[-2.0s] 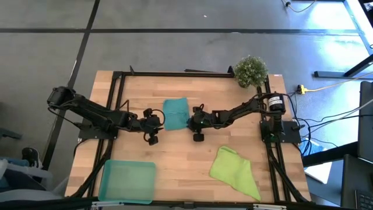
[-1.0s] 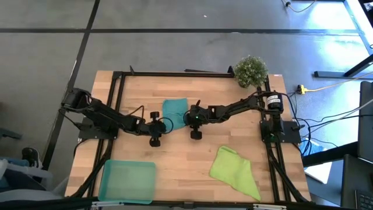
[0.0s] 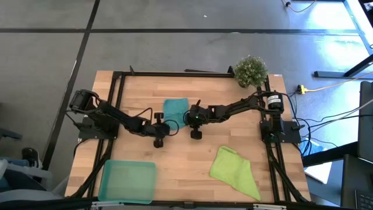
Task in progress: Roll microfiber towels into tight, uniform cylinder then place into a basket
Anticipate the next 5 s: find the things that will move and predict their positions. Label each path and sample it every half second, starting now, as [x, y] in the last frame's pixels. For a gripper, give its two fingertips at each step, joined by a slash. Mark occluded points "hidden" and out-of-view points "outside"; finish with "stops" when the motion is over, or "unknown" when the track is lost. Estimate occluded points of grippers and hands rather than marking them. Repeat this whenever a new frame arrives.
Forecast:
teal microfiber towel: [176, 114] [177, 113] [178, 111] [178, 110] [178, 109] [178, 108] stops
robot's left gripper: [168, 129]/[168, 129] [169, 123]/[169, 123] [170, 114]/[170, 114] [169, 112]/[169, 112] [169, 115]/[169, 115] [168, 116]/[168, 116] [168, 116]/[168, 116] [168, 112]/[168, 112] [165, 109]/[165, 109] stops
robot's right gripper: [186, 125]/[186, 125] [187, 125]/[187, 125] [187, 125]/[187, 125] [187, 126]/[187, 126] [184, 125]/[184, 124] [184, 111]/[184, 111] [187, 109]/[187, 109] [188, 107]/[188, 107] [188, 108]/[188, 107] [187, 108]/[188, 107] [185, 108]/[187, 104]

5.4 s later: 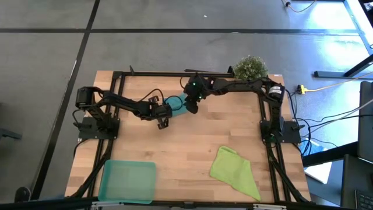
teal microfiber towel: [178, 105] [178, 105] [177, 105] [177, 106] [176, 108] [176, 115] stops
robot's left gripper: [164, 111]/[164, 111] [164, 111]/[164, 111] [164, 111]/[164, 111] [164, 112]/[164, 112] [165, 116]/[165, 116] [166, 122]/[166, 122] [166, 124]/[166, 124] [165, 119]/[165, 122] [168, 123]/[168, 126] [170, 127]/[169, 129] [171, 126]/[171, 128]
robot's right gripper: [183, 106]/[184, 101] [183, 107]/[183, 102] [183, 115]/[182, 109] [183, 113]/[182, 108] [184, 115]/[184, 110] [183, 118]/[183, 113] [186, 122]/[186, 117] stops

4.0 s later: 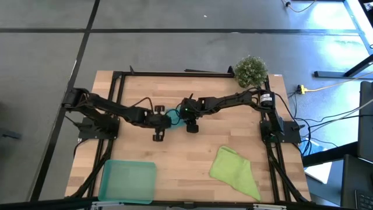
teal microfiber towel: [175, 118] [175, 117] [175, 117] [176, 117] [176, 116] [177, 114] [179, 113] [180, 112] stops
robot's left gripper: [168, 123]/[168, 126] [170, 127]/[169, 129] [171, 126]/[171, 128] [170, 124]/[170, 125] [169, 124]/[169, 124] [170, 118]/[170, 118] [171, 110]/[171, 110] [171, 103]/[171, 104] [175, 102]/[175, 102] [178, 100]/[178, 100] [180, 102]/[180, 102]

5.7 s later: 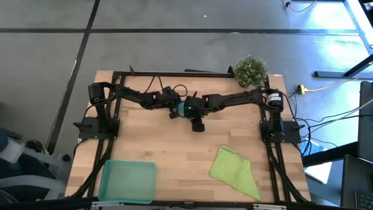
robot's left gripper: [177, 104]/[177, 104] [177, 109]/[177, 109] [178, 110]/[178, 110] [178, 110]/[178, 110] [178, 110]/[178, 110] [177, 110]/[177, 110] [172, 106]/[172, 106] [171, 102]/[171, 102] [170, 104]/[170, 104] [168, 103]/[169, 105] [166, 99]/[167, 102]
robot's right gripper: [191, 122]/[190, 116] [191, 122]/[190, 116] [192, 127]/[191, 121] [191, 120]/[191, 114] [191, 113]/[191, 107] [191, 111]/[192, 105] [192, 112]/[192, 107] [192, 113]/[192, 108] stops

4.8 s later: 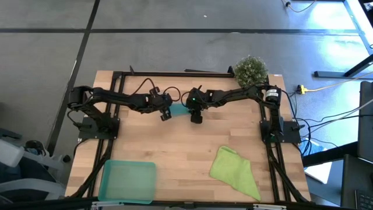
robot's left gripper: [167, 100]/[169, 103] [167, 102]/[168, 105] [169, 109]/[169, 112] [168, 109]/[169, 112] [168, 109]/[169, 112] [169, 107]/[171, 114] [173, 102]/[175, 115] [173, 103]/[174, 116] [172, 104]/[174, 116] [172, 107]/[174, 115] [172, 109]/[173, 113]

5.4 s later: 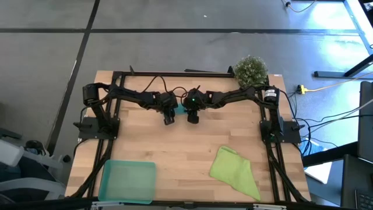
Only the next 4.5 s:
teal microfiber towel: [177, 109] [177, 109] [171, 109] [164, 116] [151, 144] [141, 164] [137, 182] [136, 189] [136, 187] [135, 186]
robot's left gripper: [172, 109]/[173, 114] [173, 112]/[173, 112] [167, 111]/[167, 112] [159, 119]/[159, 119] [145, 147]/[145, 148] [133, 168]/[133, 169] [130, 185]/[130, 186] [130, 192]/[130, 192] [129, 189]/[129, 189] [128, 188]/[128, 189]
robot's right gripper: [185, 111]/[185, 106] [184, 111]/[184, 105] [185, 107]/[186, 101] [191, 111]/[192, 105] [187, 125]/[186, 119] [172, 123]/[172, 115] [154, 141]/[151, 134] [149, 153]/[146, 146] stops

